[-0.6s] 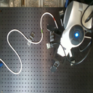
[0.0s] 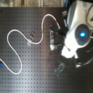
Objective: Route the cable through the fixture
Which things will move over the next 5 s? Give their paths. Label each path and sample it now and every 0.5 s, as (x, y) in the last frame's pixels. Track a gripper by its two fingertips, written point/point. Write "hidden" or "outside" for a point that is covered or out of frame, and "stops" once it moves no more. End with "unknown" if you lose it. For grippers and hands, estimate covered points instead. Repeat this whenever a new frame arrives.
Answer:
white cable: (31, 41) (32, 41) (33, 42) (32, 42) (32, 42) (35, 42) (36, 43) (37, 43) (36, 43) (37, 43) (37, 44)
robot's right gripper: (68, 41)/(68, 40) (77, 39)/(78, 38) (75, 46)/(76, 45) (67, 52)/(68, 51) (72, 49)/(73, 48) (80, 44)/(81, 43) (87, 45)/(87, 44) (86, 46)/(87, 45) (86, 44)/(87, 44) (92, 42)/(92, 41) (92, 45)/(92, 44)

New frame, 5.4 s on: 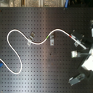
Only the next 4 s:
white cable: (37, 44) (33, 44) (32, 44) (32, 44) (34, 43) (36, 44) (36, 46) (37, 46) (37, 45)
robot's right gripper: (86, 52)/(87, 51) (74, 56)/(74, 56) (66, 57)/(67, 56) (68, 54)/(69, 54) (76, 51)/(76, 50) (83, 50)/(83, 49) (83, 55)/(83, 54) (88, 56)/(88, 55) (92, 49)/(92, 48)

